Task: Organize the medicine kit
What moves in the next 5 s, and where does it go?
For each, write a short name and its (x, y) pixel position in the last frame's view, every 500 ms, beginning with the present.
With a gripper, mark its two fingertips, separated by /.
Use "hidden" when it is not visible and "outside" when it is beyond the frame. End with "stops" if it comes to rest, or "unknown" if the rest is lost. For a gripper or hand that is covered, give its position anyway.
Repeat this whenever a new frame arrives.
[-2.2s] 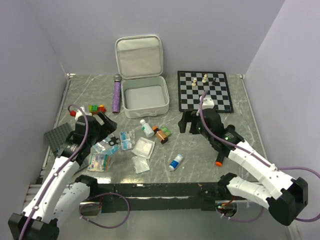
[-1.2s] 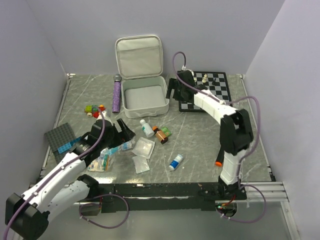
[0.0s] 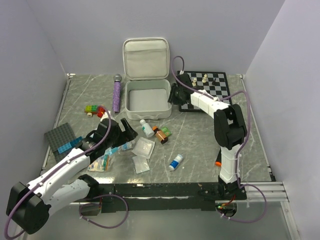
grey medicine case: (147, 79) (155, 86) (156, 96) (157, 104) stops
white bottle with green label: (147, 128) (145, 132) (144, 134) (142, 137) (139, 137) (142, 120) hidden hidden (166, 111) (171, 109) (173, 110)
brown bottle with orange cap: (161, 135) (161, 135) (159, 137) (157, 140) stops
small green box: (166, 131) (166, 131) (166, 136) (166, 140) stops
robot's left gripper: (123, 140)/(137, 134) (132, 144)/(145, 139) (132, 141)/(145, 136) (135, 141)/(146, 135) (135, 141)/(142, 138) (132, 128)/(140, 126) (143, 106)/(150, 107) (145, 107)/(152, 109) (163, 114)/(169, 115) (169, 112)/(175, 112) (168, 112)/(179, 111)
robot's right gripper: (169, 102)/(174, 103) (174, 115)/(178, 116) (173, 123)/(179, 124) (172, 124)/(183, 127) (172, 124)/(184, 126) (173, 124)/(185, 125) (178, 122)/(191, 123) (179, 126)/(192, 127) (181, 128)/(194, 129) (182, 131)/(195, 132) (182, 131)/(194, 132)

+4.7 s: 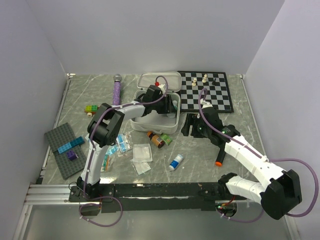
brown bottle with orange cap: (157, 140) (155, 141) (155, 141) (155, 141) (156, 141) (155, 142) hidden (152, 118) (156, 103) (161, 108) (165, 108)
white gauze packet: (142, 153) (142, 153) (142, 153) (142, 153) (142, 153) (141, 154) (142, 154) (149, 142) stops
robot's left gripper: (171, 112)/(177, 112) (167, 111)/(178, 110) (146, 105)/(160, 103) (145, 147)/(160, 141) (150, 146)/(162, 139) (150, 146)/(159, 141) (147, 143)/(155, 140) (149, 122)/(157, 121) (154, 108)/(161, 109) (161, 112)/(167, 113) (161, 109)/(167, 109)

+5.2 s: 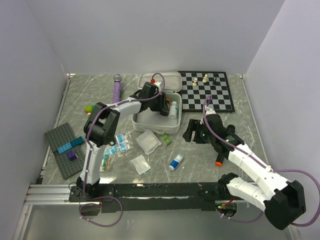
small blue and white bottle: (175, 162) (175, 162) (175, 162) (175, 162) hidden hidden (152, 106) (154, 107) (158, 106) stops
robot's left gripper: (163, 110)/(169, 110) (162, 110)/(172, 110) (145, 97)/(160, 98) (163, 158)/(173, 167) (172, 158)/(181, 167) (173, 161)/(176, 164) (150, 109)/(154, 109) (152, 109)/(156, 109) (158, 107)/(162, 107) (154, 107)/(163, 106) (150, 98)/(162, 97)
robot's right gripper: (184, 136)/(196, 136) (184, 136)/(196, 136) (184, 135)/(197, 136) (188, 142)/(200, 143) (189, 146)/(201, 147) (189, 146)/(201, 148) (188, 147)/(200, 148) (187, 146)/(199, 147) stops

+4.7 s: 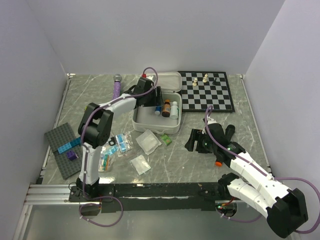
white gauze packet: (149, 142) (149, 142) (149, 142) (149, 142) (148, 141) (147, 136) (138, 111) (141, 107) (143, 106) (146, 107) (147, 107)
robot's left gripper: (154, 105)/(164, 104) (135, 105)/(146, 103) (130, 144)/(141, 142) (137, 146)/(148, 143) (142, 144)/(148, 143) (143, 140)/(143, 140) (133, 115)/(133, 115) (139, 106)/(139, 106) (140, 106)/(141, 107) (136, 97)/(145, 100) (144, 112)/(150, 113)
robot's right gripper: (185, 146)/(198, 147) (184, 146)/(197, 146) (179, 150)/(191, 150) (179, 149)/(191, 148) stops

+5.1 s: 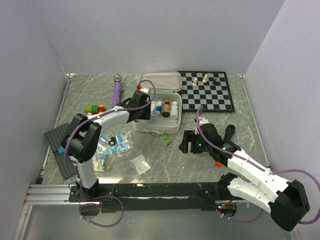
robot's left gripper: (144, 115)/(150, 116) (145, 113)/(150, 113) (140, 106)/(148, 106) (123, 127)/(131, 124) (109, 146)/(118, 138) (106, 135)/(112, 129) (112, 132)/(120, 125) (119, 149)/(128, 143) (105, 152)/(114, 141) (93, 148)/(100, 138) (96, 143)/(99, 139)
robot's right gripper: (179, 147)/(192, 146) (180, 147)/(192, 146) (180, 147)/(192, 146) (180, 148)/(192, 147) (177, 151)/(189, 150) (177, 151)/(189, 150) (176, 150)/(188, 148) (174, 151)/(186, 149) (170, 156)/(181, 152) stops

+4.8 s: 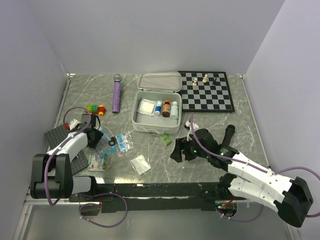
clear and blue pouch: (103, 141) (100, 127) (112, 113) (151, 102) (152, 113) (152, 118) stops
robot's left gripper: (94, 145)/(99, 138) (94, 134)/(94, 133) (112, 113)/(112, 113) (152, 96)/(152, 96) (156, 113)/(156, 113) (153, 116)/(153, 117) (151, 101)/(154, 117) (139, 91)/(152, 100) (125, 119)/(132, 118) (120, 122)/(127, 120) (120, 122)/(128, 120)
robot's right gripper: (171, 156)/(182, 152) (171, 155)/(182, 151) (173, 152)/(186, 148) (180, 150)/(193, 146) (183, 151)/(197, 147) (183, 151)/(197, 147) (183, 151)/(196, 147) (170, 133)/(180, 130) (159, 120)/(163, 119) (156, 123)/(159, 122) (152, 123)/(155, 122)

